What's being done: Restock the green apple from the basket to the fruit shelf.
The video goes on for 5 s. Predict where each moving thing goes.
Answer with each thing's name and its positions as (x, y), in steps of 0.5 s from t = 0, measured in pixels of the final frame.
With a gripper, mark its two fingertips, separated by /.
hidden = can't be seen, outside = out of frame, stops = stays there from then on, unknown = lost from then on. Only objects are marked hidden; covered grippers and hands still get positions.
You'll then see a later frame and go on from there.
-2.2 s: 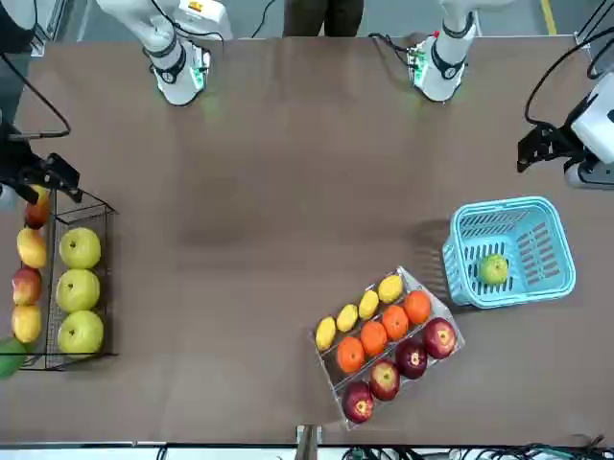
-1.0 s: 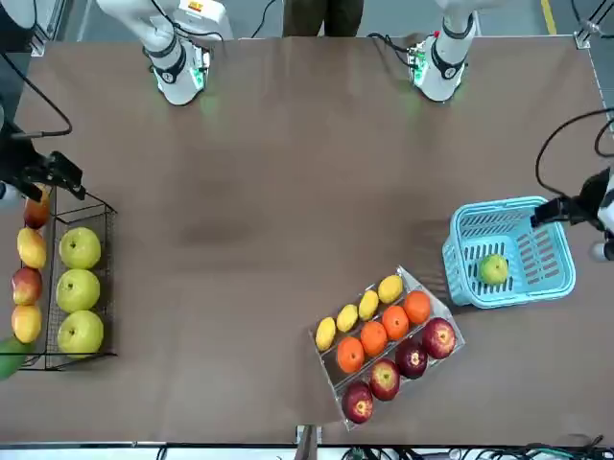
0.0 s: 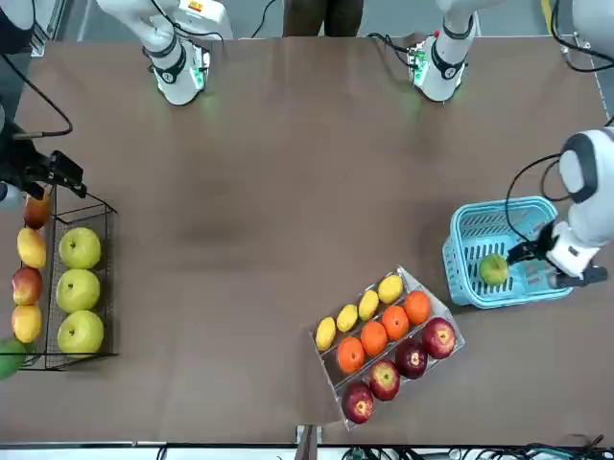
green apple: (493, 269) (493, 269) (493, 269) (493, 270) (497, 269) (507, 264) (540, 226) (484, 225) (406, 235) (324, 223) (280, 211)
left gripper: (85, 196)/(81, 188) (90, 200)/(84, 194) (125, 209)/(115, 210) (144, 202)/(130, 231) (161, 200)/(148, 247) (175, 208)/(170, 257) (192, 201)/(193, 249) (204, 197)/(207, 245) (222, 197)/(224, 244) (241, 195)/(245, 242) (259, 193)/(263, 240)
right gripper: (508, 256)/(512, 262) (496, 249)/(502, 255) (486, 258)/(495, 264) (483, 263)/(496, 270) (484, 264)/(501, 271) (491, 260)/(509, 265) (524, 224)/(540, 228) (472, 225)/(485, 227) (397, 236)/(409, 237) (313, 224)/(326, 225) (267, 210)/(281, 213)

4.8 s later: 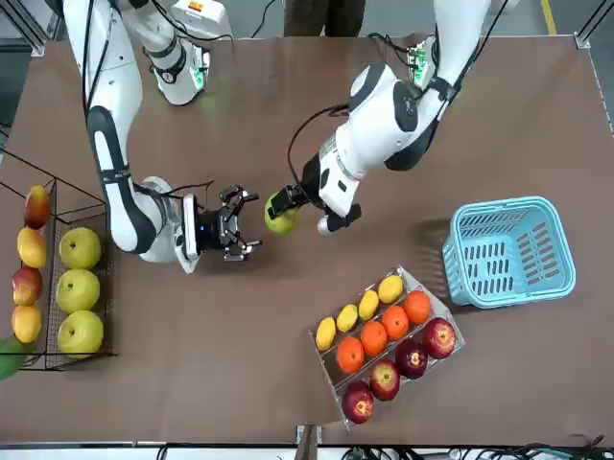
green apple: (282, 214) (276, 208) (264, 203) (262, 196) (231, 220) (180, 228) (129, 235) (77, 235) (23, 201) hidden hidden
left gripper: (258, 196)/(262, 243) (260, 188)/(264, 234) (268, 178)/(274, 221) (264, 175)/(272, 217) (235, 199)/(241, 241) (190, 209)/(184, 242) (145, 219)/(127, 244) (96, 220)/(71, 239) (34, 189)/(20, 209) outside outside
right gripper: (270, 213)/(283, 216) (263, 206)/(277, 210) (251, 200)/(266, 205) (250, 203)/(263, 198) (316, 228)/(317, 219) (387, 221)/(389, 212) (457, 214)/(461, 205) (515, 207)/(519, 198) (519, 200)/(522, 191) (518, 197)/(522, 187) (510, 197)/(514, 188)

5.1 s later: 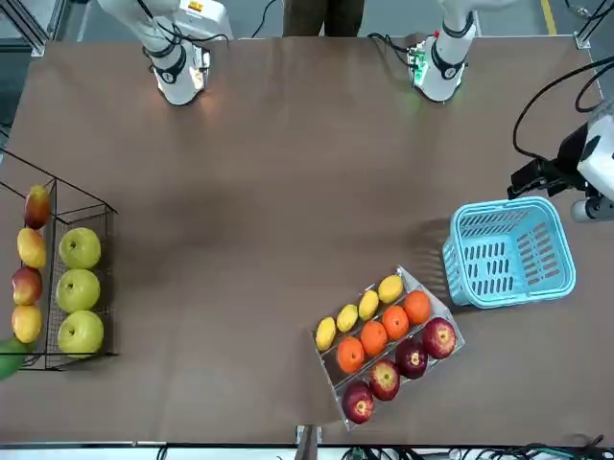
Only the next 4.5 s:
left gripper: outside outside outside outside outside outside outside (52, 223)/(45, 224) (65, 199)/(59, 196) (78, 175)/(73, 168)
right gripper: (508, 197)/(512, 188) (507, 196)/(510, 187) (518, 203)/(521, 192) (529, 209)/(531, 197) (526, 207)/(529, 195) (518, 196)/(521, 186) (519, 194)/(521, 184) (519, 192)/(522, 182) stops

